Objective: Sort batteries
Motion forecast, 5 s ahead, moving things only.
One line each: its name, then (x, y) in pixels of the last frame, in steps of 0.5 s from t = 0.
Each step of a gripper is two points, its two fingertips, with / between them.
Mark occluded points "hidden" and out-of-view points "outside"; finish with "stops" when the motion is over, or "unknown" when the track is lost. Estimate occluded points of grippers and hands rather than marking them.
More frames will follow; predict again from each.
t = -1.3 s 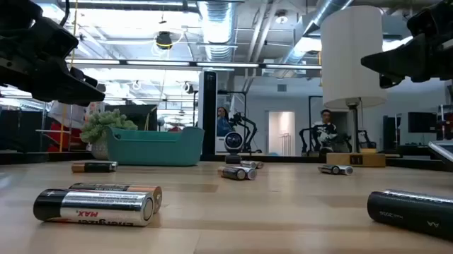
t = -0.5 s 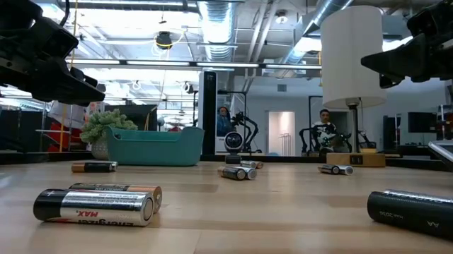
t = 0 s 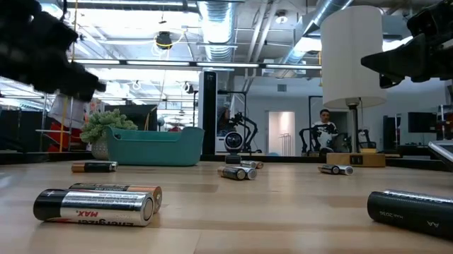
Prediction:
robot's left gripper: (106, 81)/(106, 81) outside (135, 50)/(134, 48) (125, 114)/(121, 111) (99, 153)/(93, 153) (96, 159)/(91, 161) (95, 159)/(90, 162) (89, 162)/(84, 165) (83, 165)/(77, 167) (87, 165)/(84, 165) (90, 164)/(87, 164)
robot's right gripper: (363, 64)/(362, 64) (363, 47)/(362, 48) (365, 7)/(364, 8) (359, 16)/(358, 18) (353, 29)/(353, 30) (351, 36)/(351, 36) stops

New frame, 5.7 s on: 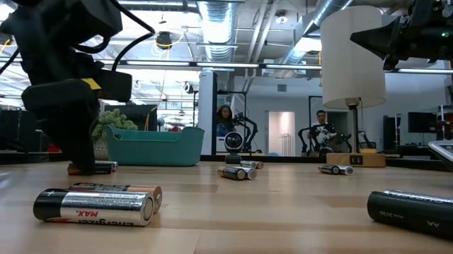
black and copper battery: (89, 169) (89, 169) (99, 155) (110, 85) (51, 47) hidden hidden hidden hidden hidden hidden
robot's left gripper: (89, 180)/(88, 183) (86, 183)/(86, 183) (100, 170)/(99, 170) (114, 81)/(111, 78) outside outside (73, 100)/(67, 94) (119, 63)/(122, 59) (115, 38)/(118, 32) (111, 34)/(113, 28) (111, 34)/(113, 28)
robot's right gripper: (350, 37)/(350, 38) (350, 37)/(350, 38) (350, 37)/(350, 38) (350, 37)/(350, 38) (351, 34)/(351, 35) (353, 30)/(352, 33) (334, 34)/(331, 40) (266, 43)/(265, 47) (186, 73)/(189, 75) (229, 120)/(234, 120) (301, 139)/(304, 139)

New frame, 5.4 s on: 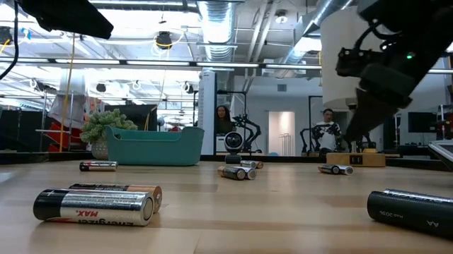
robot's left gripper: (111, 34)/(113, 28) (111, 35)/(113, 29) (118, 35)/(118, 37) (116, 37)/(119, 42) (122, 44)/(125, 49) stops
robot's right gripper: (345, 142)/(347, 142) (350, 157)/(353, 155) (354, 122)/(356, 124) (343, 130)/(348, 131) (351, 158)/(354, 156) (344, 171)/(351, 168) (339, 170)/(348, 168) (343, 173)/(352, 169) (338, 174)/(348, 171) (338, 177)/(345, 176) (338, 177)/(342, 177)

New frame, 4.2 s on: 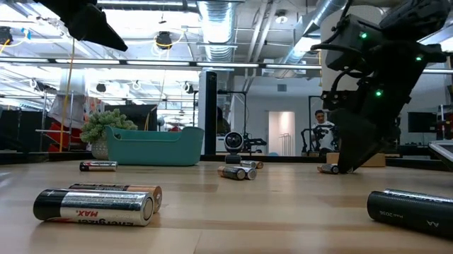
silver Energizer battery: (340, 169) (336, 167) (331, 165) (305, 141) (250, 106) (193, 87) hidden hidden hidden hidden hidden
robot's left gripper: (125, 43)/(127, 48) (125, 43)/(127, 48) (125, 43)/(127, 48) (125, 43)/(127, 48) (125, 44)/(127, 49) (125, 44)/(128, 48) (126, 44)/(129, 48) (126, 46)/(128, 50) (130, 59)/(131, 63) (188, 84)/(187, 88) (242, 101)/(243, 105)
robot's right gripper: (337, 176)/(346, 173) (339, 177)/(343, 176) (335, 174)/(338, 173) (317, 150)/(319, 150) (250, 104)/(253, 107) (183, 87)/(186, 88) (167, 94)/(174, 96) (180, 68)/(190, 71) (240, 83)/(246, 87) (279, 104)/(280, 108) (292, 65)/(294, 67)

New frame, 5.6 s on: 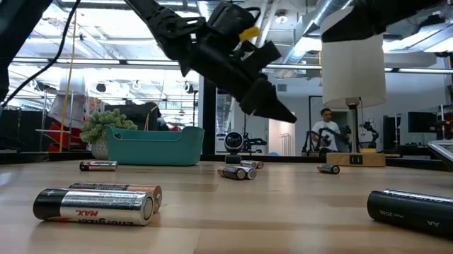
black and copper battery: (328, 169) (328, 169) (328, 169) (328, 169) (328, 169) (328, 169) (326, 169) (325, 163) (326, 152) (326, 141) (282, 104)
robot's left gripper: (293, 116)/(296, 120) (297, 113)/(297, 116) (323, 126)/(320, 129) (339, 153)/(332, 158) (336, 154)/(328, 161) (336, 152)/(330, 159) (337, 170)/(330, 177) (322, 183)/(319, 185) (322, 178)/(321, 178) (335, 154)/(335, 154) (298, 96)/(298, 96)
robot's right gripper: (321, 39)/(322, 42) (325, 44)/(326, 47) (331, 38)/(329, 43) (331, 38)/(330, 43) (331, 38)/(330, 43) (330, 37)/(329, 41) (330, 36)/(329, 40) (330, 36)/(329, 41) (328, 28)/(326, 33) (330, 21)/(329, 25) (330, 20)/(330, 23)

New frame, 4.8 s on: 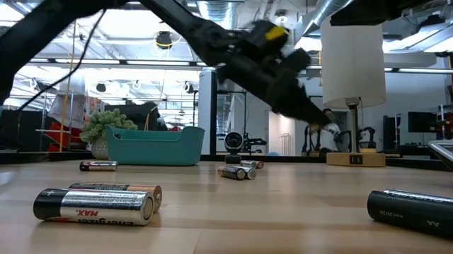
black and copper battery: (321, 125) (224, 73) (86, 35) hidden hidden hidden hidden hidden hidden hidden hidden
robot's left gripper: (327, 121)/(327, 120) (236, 69)/(234, 68) (96, 33)/(88, 28) outside outside outside outside outside outside outside outside
robot's right gripper: (331, 19)/(331, 23) (328, 19)/(328, 23) (303, 3)/(303, 10) (255, 15)/(256, 23) (163, 10)/(167, 20) (105, 98)/(114, 99) (87, 152)/(97, 149) (93, 161)/(102, 158) (100, 172)/(108, 169) (105, 174)/(108, 173) (99, 168)/(102, 167)

